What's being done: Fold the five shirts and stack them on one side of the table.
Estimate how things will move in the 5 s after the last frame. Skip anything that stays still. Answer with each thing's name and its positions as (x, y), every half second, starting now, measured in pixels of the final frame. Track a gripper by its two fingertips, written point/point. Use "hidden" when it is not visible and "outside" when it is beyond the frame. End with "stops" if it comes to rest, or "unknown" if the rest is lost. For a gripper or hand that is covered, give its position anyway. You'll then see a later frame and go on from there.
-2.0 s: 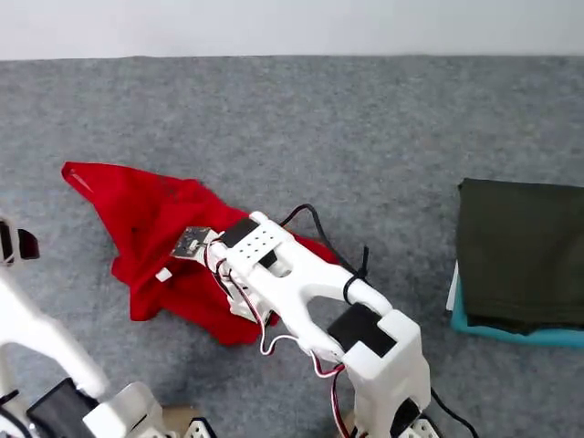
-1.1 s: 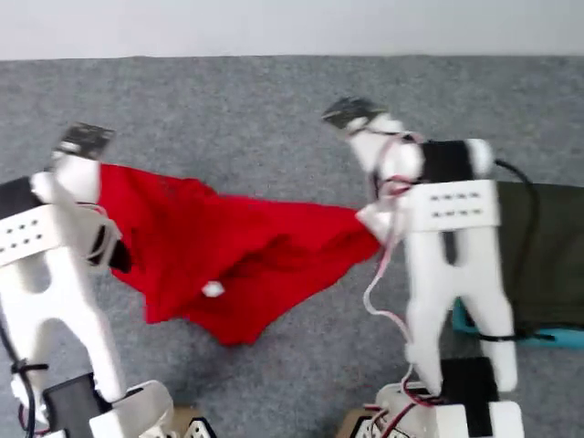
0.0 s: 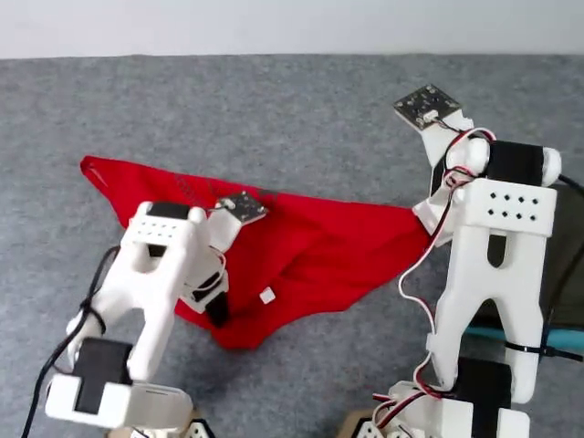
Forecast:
red shirt: (248, 245) (250, 239) (248, 245) (248, 245) (257, 246) (260, 194) (234, 145) (238, 187) (254, 232) (245, 215) (235, 199)
left gripper: (223, 326)/(201, 312) (208, 300)/(201, 300) (214, 308)/(199, 299) (208, 303)/(200, 299) (192, 265)/(186, 265) (112, 161)/(107, 163) (26, 79)/(24, 82) (0, 128)/(0, 132) (14, 182)/(13, 186) (50, 148)/(47, 150) (86, 113)/(81, 113)
right gripper: (429, 232)/(434, 228) (428, 233)/(433, 229) (428, 233)/(433, 229) (428, 233)/(433, 229) (433, 217)/(438, 213) (449, 139)/(456, 136) (512, 46)/(520, 43) (566, 70)/(570, 70) (549, 118)/(550, 119) (462, 94)/(466, 94) (375, 70)/(381, 69)

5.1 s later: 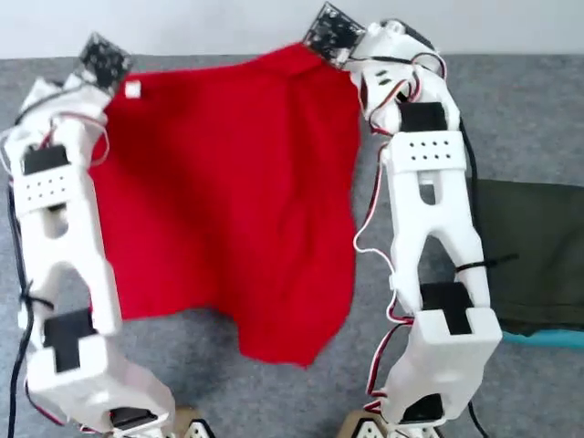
red shirt: (234, 195) (230, 186) (228, 235) (226, 248) (226, 252) stops
left gripper: (93, 106)/(88, 106) (93, 84)/(88, 84) (99, 155)/(93, 157) (80, 201)/(75, 203) (78, 210)/(73, 212) (72, 215)/(61, 220) (62, 211)/(44, 219) (49, 207)/(31, 214) (40, 207)/(23, 214) (47, 204)/(31, 211) (61, 204)/(46, 210)
right gripper: (358, 66)/(364, 64) (354, 26)/(360, 24) (336, 150)/(342, 148) (336, 221)/(342, 219) (324, 288)/(330, 286) (320, 300)/(326, 298) (311, 294)/(321, 293) (303, 301)/(321, 306) (309, 314)/(333, 326) (317, 306)/(340, 317) (322, 295)/(343, 302)

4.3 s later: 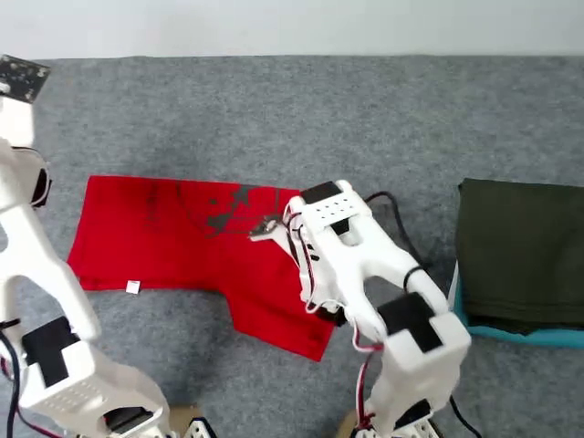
red shirt: (222, 255) (224, 255) (227, 256) (229, 256) (229, 256) (229, 256) (229, 256) (227, 252) (221, 242) (219, 238) (218, 236)
left gripper: (42, 204)/(26, 212) (55, 204)/(40, 210) (69, 203)/(55, 209) (82, 203)/(69, 208) (203, 270)/(188, 268) (323, 338)/(308, 328) (312, 350)/(302, 341) (311, 334)/(305, 332) (307, 297)/(301, 296) (290, 265)/(284, 264) (272, 228)/(265, 228)
right gripper: (316, 310)/(339, 323) (320, 299)/(342, 308) (324, 288)/(344, 293) (328, 277)/(347, 277) (406, 278)/(423, 278) (484, 279)/(500, 279) stops

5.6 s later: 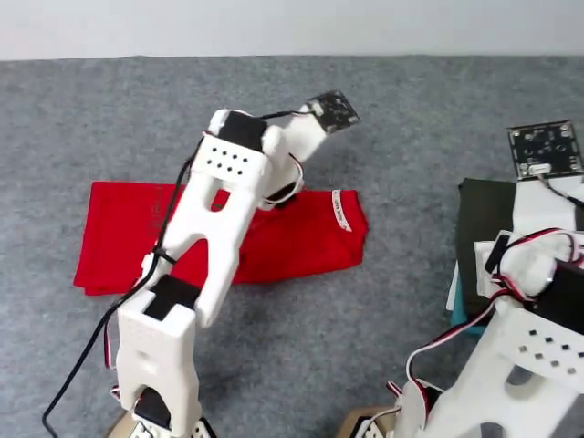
left gripper: (281, 206)/(265, 208) (261, 243)/(246, 242) (249, 242)/(237, 241) (238, 241)/(227, 241) (230, 237)/(222, 237) (240, 220)/(231, 220) (220, 227)/(211, 225) (243, 227)/(234, 226) (257, 254)/(249, 251) (214, 255)/(201, 251) (158, 248)/(139, 242)

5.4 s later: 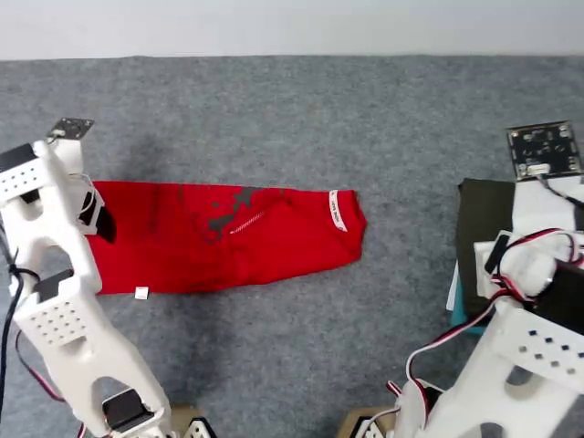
red shirt: (215, 236) (215, 236) (212, 235) (239, 234) (272, 233) (288, 231) (288, 231) (287, 231) (290, 234) (294, 236) (295, 236)
left gripper: (113, 242)/(89, 235) (117, 245)/(94, 240) (111, 230)/(101, 231) (182, 223)/(175, 226) (272, 220)/(265, 222) (324, 218)/(316, 220) (338, 207)/(322, 215) (266, 187)/(251, 193) (318, 229)/(307, 233) (315, 228)/(303, 233) (271, 217)/(258, 226)
right gripper: (485, 281)/(501, 281) (484, 282)/(500, 282) (484, 282)/(500, 282) (484, 282)/(500, 282) (484, 282)/(500, 282) (481, 285)/(498, 285) (479, 288)/(496, 288) (479, 288)/(495, 288) (479, 288)/(495, 288) (479, 288)/(495, 288) (461, 275)/(477, 275)

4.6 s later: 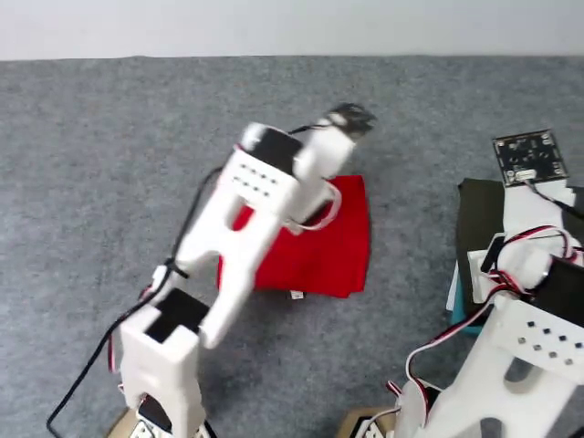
red shirt: (295, 236) (295, 236) (295, 236) (297, 238) (297, 238) (299, 238) (303, 239) (306, 240) (310, 235) (314, 228) (319, 220)
left gripper: (310, 224)/(297, 230) (261, 215)/(248, 224) (138, 196)/(124, 202) (113, 205)/(99, 210) (113, 208)/(99, 214) (113, 208)/(99, 214) (113, 209)/(99, 215) (113, 210)/(99, 216) (114, 212)/(99, 218) (115, 214)/(101, 220) (117, 217)/(102, 222)
right gripper: (479, 288)/(495, 288) (456, 272)/(473, 272) (367, 222)/(384, 220) (368, 215)/(383, 213) (343, 212)/(361, 212) (325, 230)/(344, 230) (326, 229)/(340, 231) (326, 228)/(337, 232) (328, 220)/(337, 222) (331, 205)/(339, 207) (333, 191)/(341, 191)

